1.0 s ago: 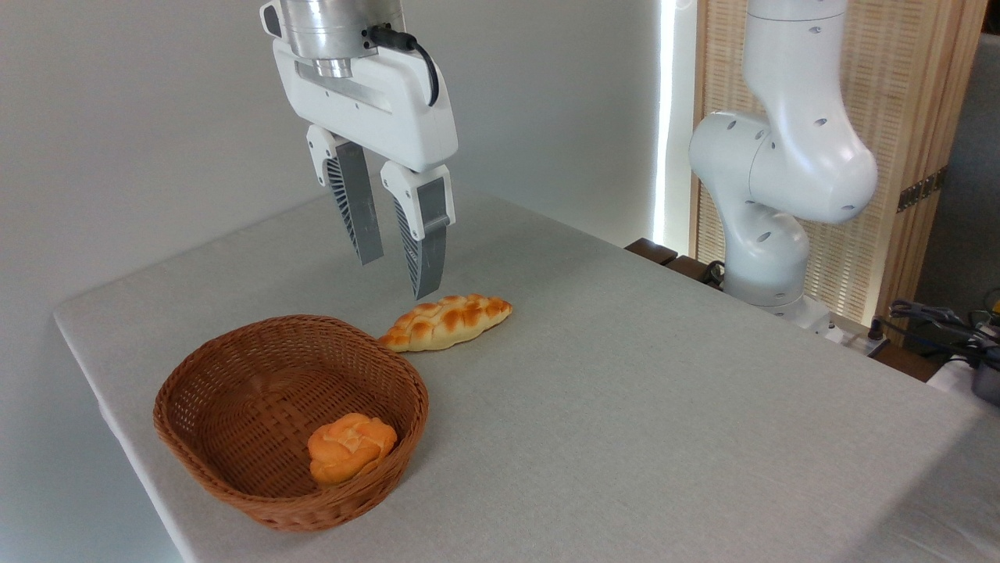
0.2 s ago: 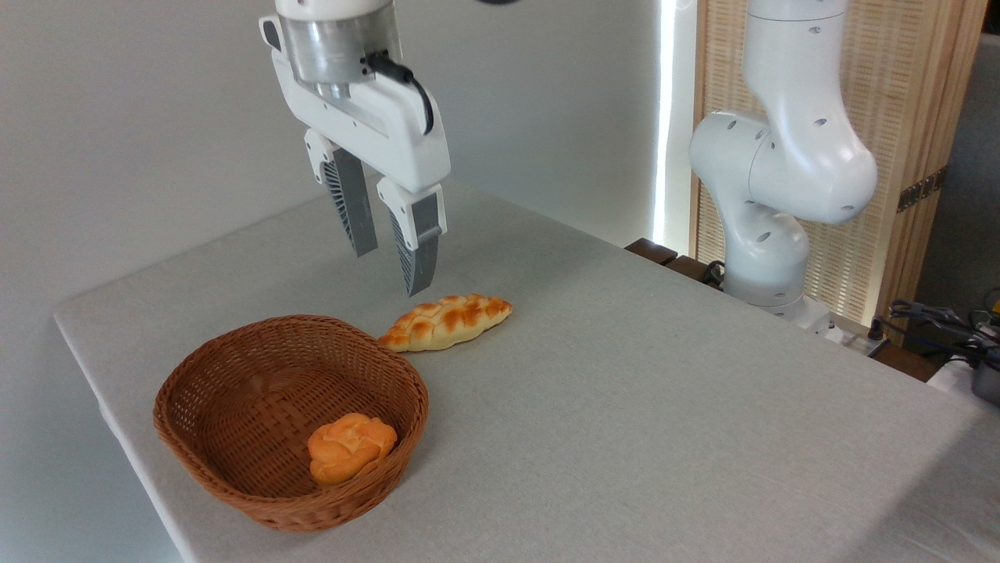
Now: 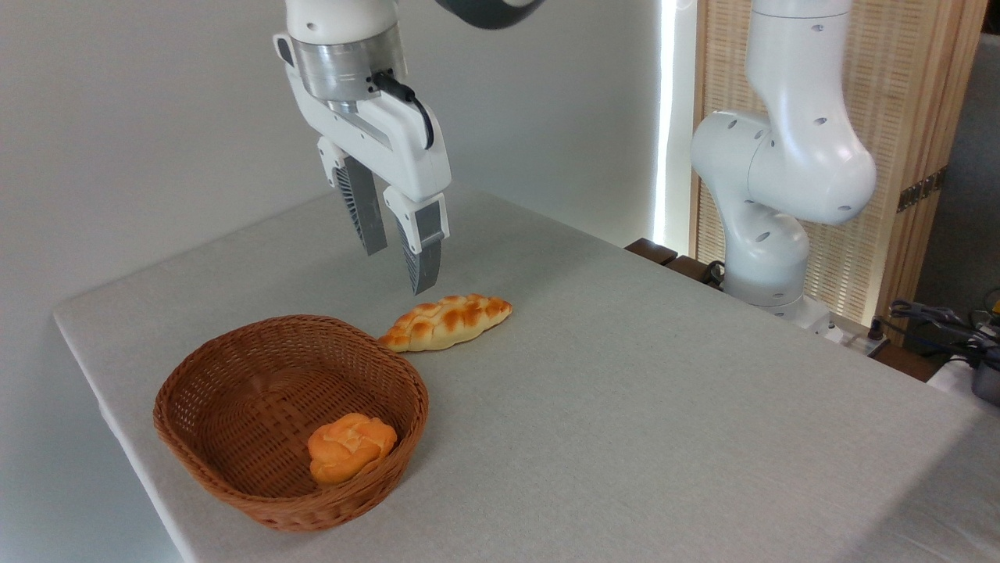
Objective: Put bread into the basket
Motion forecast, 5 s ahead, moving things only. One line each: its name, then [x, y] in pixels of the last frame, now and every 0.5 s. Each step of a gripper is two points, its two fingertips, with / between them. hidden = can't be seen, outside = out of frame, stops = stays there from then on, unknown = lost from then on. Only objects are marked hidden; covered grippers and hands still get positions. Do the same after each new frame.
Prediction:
long golden bread: [447, 322] [447, 322] [447, 322] [447, 322] [445, 322] [385, 340] [325, 359] [266, 377] [267, 380] [270, 385] [274, 395]
robot gripper: [423, 291]/[377, 252] [453, 289]/[430, 250] [469, 324]/[448, 283] [458, 346]/[441, 303] [452, 338]/[442, 311] [395, 353]/[382, 326] [339, 369]/[322, 341] [283, 385]/[262, 357] [287, 392]/[262, 356] [298, 391]/[267, 349] [334, 358]/[296, 317]

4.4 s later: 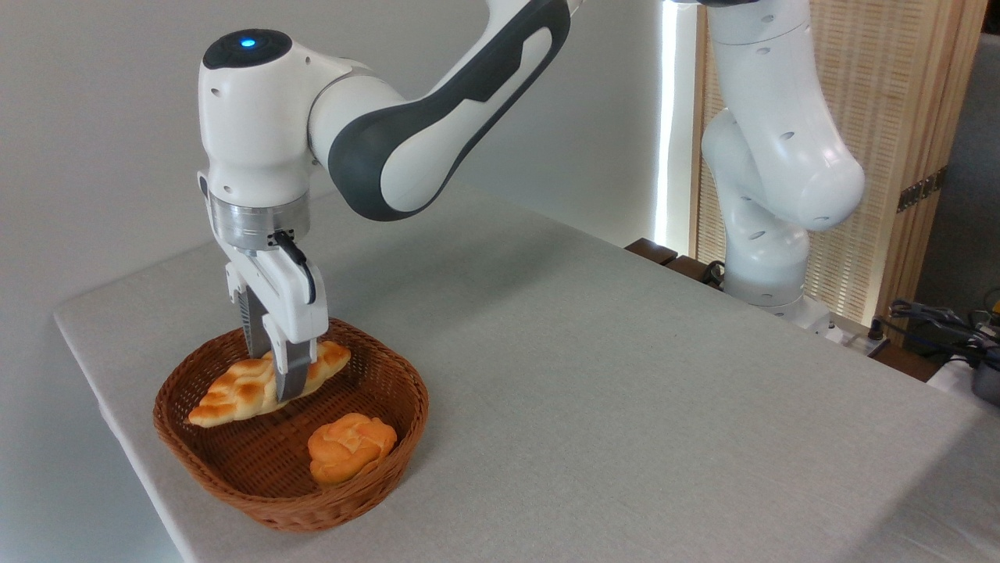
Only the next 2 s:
long golden bread: [269, 383] [273, 393] [278, 403] [283, 413] [283, 413]
robot gripper: [291, 397]/[261, 355] [327, 365]/[290, 324] [362, 333]/[319, 292] [398, 300]/[348, 261] [405, 306]/[354, 268]

